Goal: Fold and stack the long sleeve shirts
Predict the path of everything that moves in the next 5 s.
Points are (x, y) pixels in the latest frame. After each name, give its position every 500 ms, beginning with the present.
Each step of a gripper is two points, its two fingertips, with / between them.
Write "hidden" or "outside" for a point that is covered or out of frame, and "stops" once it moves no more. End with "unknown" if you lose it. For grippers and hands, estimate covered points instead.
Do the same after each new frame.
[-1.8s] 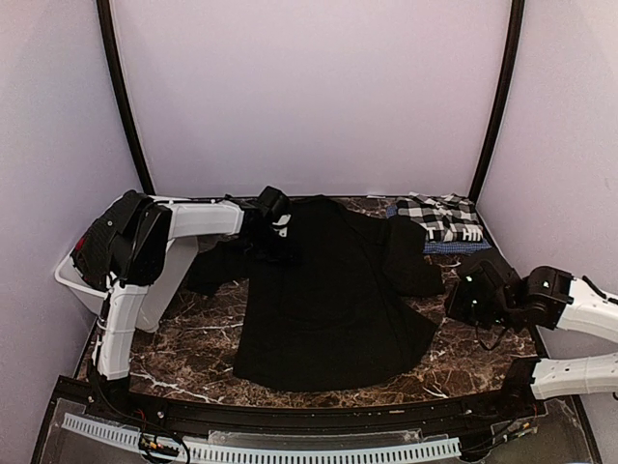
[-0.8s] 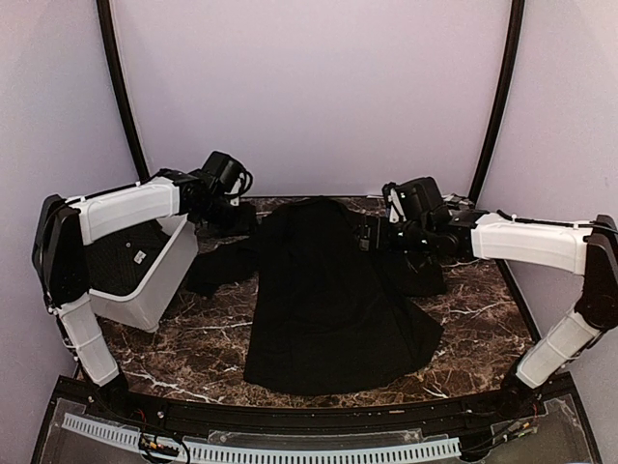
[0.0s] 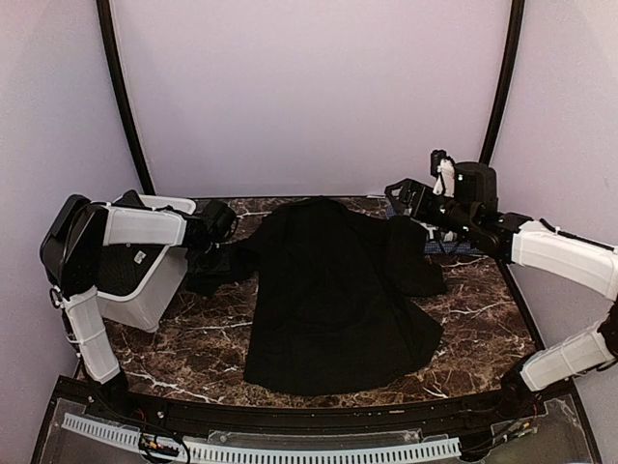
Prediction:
left gripper: (205, 276)/(226, 271) (211, 276)/(217, 275) (218, 245)/(223, 242) (207, 219)/(213, 216) (183, 209)/(189, 206) (179, 206)/(184, 203) (220, 226)/(224, 223) (279, 265)/(286, 260) (262, 268)/(273, 260) (247, 277)/(258, 269) (252, 279)/(260, 272)
right gripper: (388, 198)/(385, 188) (408, 194)/(401, 175) (410, 190)/(396, 165) (410, 188)/(391, 161) (401, 192)/(383, 168) (389, 202)/(370, 180) (376, 213)/(359, 194) (368, 225)/(357, 208) (380, 221)/(375, 206) (393, 215)/(388, 200) (396, 218)/(391, 202)

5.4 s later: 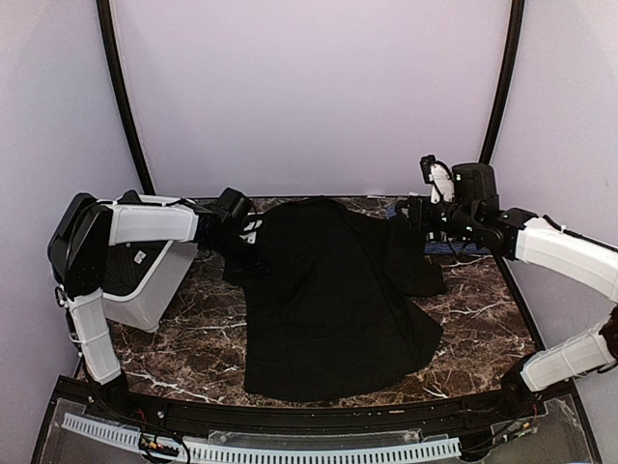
left gripper: (262, 275)/(267, 271) (294, 284)/(302, 276) (293, 285)/(302, 277) (293, 282)/(301, 276) (302, 278)/(307, 274) (324, 276)/(328, 272) (331, 272)/(334, 268) (331, 272)/(334, 267) (322, 271)/(327, 263) (272, 292)/(282, 282) (235, 350)/(248, 340)
right gripper: (400, 219)/(395, 205) (392, 225)/(387, 213) (388, 229)/(383, 218) (379, 237)/(374, 225) (366, 249)/(361, 237) (346, 271)/(340, 260) (332, 290)/(329, 278) (331, 291)/(329, 282) (333, 287)/(332, 282) (328, 272)/(327, 267) (321, 253)/(320, 248)

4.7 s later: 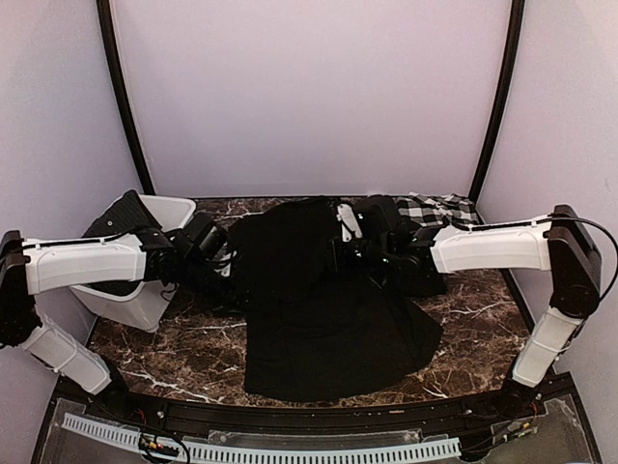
black long sleeve shirt: (330, 298) (330, 298) (327, 297) (323, 293) (326, 289) (333, 287) (340, 288) stops
left gripper: (235, 312)/(247, 303) (236, 385)/(249, 374) (235, 382)/(239, 378) (212, 362)/(217, 358) (220, 350)/(225, 347) (248, 354)/(253, 351) (267, 358)/(272, 356) (285, 355)/(290, 352) (290, 366)/(302, 358) (293, 333)/(306, 323) (281, 279)/(293, 269)
right gripper: (323, 258)/(322, 253) (319, 249)/(318, 244) (315, 227)/(314, 222) (317, 187)/(316, 183) (332, 154)/(331, 149) (353, 148)/(352, 143) (377, 144)/(376, 139) (377, 139)/(376, 135) (368, 153)/(367, 148) (356, 164)/(355, 159) (349, 157)/(348, 152)

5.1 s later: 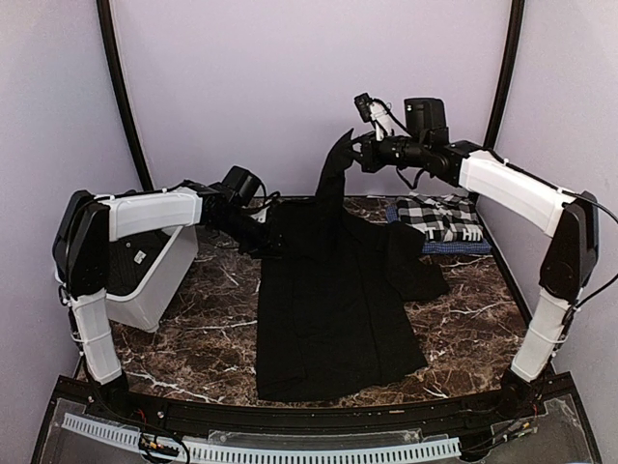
left gripper: (274, 259)/(285, 249) (290, 252)/(298, 245) (303, 249)/(309, 243) (302, 245)/(308, 239) (280, 237)/(287, 229) (258, 237)/(268, 229) (247, 242)/(258, 233) (246, 249)/(257, 240) (246, 254)/(257, 246) (246, 258)/(257, 250) (252, 269)/(263, 261)
right gripper: (348, 151)/(347, 146) (349, 139)/(348, 134) (329, 147)/(328, 142) (310, 175)/(309, 170) (302, 227)/(300, 223) (302, 281)/(298, 277) (296, 293)/(293, 289) (290, 311)/(286, 307) (286, 331)/(282, 328) (284, 328)/(276, 320) (299, 306)/(290, 296)

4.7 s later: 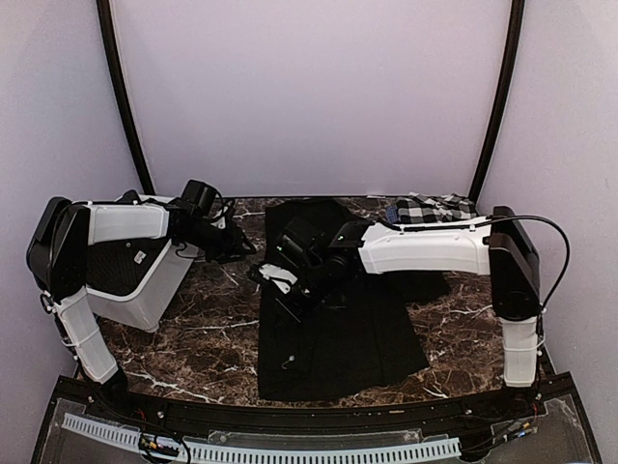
black long sleeve shirt: (341, 301) (341, 301) (341, 301) (341, 301) (341, 301) (341, 301) (341, 301) (341, 301) (341, 301) (334, 301) (324, 301)
left gripper: (246, 259)/(258, 251) (256, 278)/(267, 269) (263, 289)/(274, 281) (267, 290)/(276, 282) (271, 291)/(279, 284) (265, 299)/(274, 291) (263, 304)/(272, 296) (276, 301)/(284, 294) (291, 297)/(296, 292) (285, 296)/(290, 291) (274, 291)/(279, 286)
right gripper: (285, 327)/(273, 316) (312, 288)/(306, 278) (330, 264)/(326, 254) (329, 266)/(326, 258) (327, 270)/(325, 265) (328, 265)/(326, 260) (338, 263)/(336, 258) (349, 247)/(347, 239) (360, 231)/(358, 218) (378, 240)/(376, 226) (413, 264)/(412, 251)

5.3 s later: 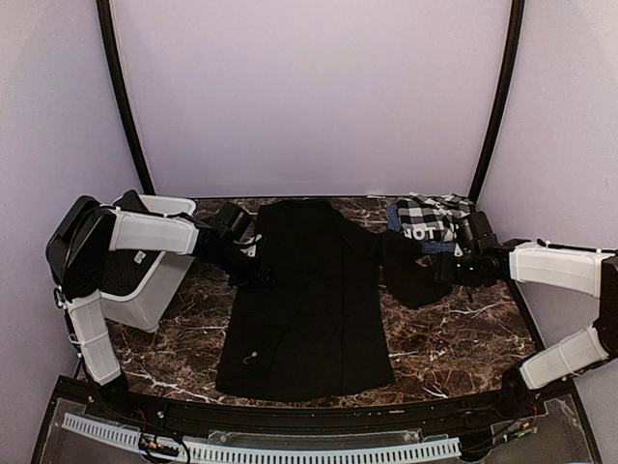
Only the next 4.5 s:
left gripper: (268, 288)/(273, 283) (268, 280)/(275, 273) (267, 278)/(274, 270) (269, 273)/(276, 266) (271, 271)/(279, 263) (271, 272)/(278, 263) (292, 271)/(298, 262) (308, 267)/(315, 259) (298, 258)/(306, 251) (295, 257)/(303, 250)
right gripper: (433, 277)/(432, 265) (442, 284)/(441, 276) (441, 278)/(440, 273) (406, 256)/(405, 251) (350, 238)/(349, 233) (330, 250)/(328, 243) (350, 272)/(347, 262) (348, 273)/(345, 264) (348, 268)/(345, 259) (345, 274)/(343, 266)

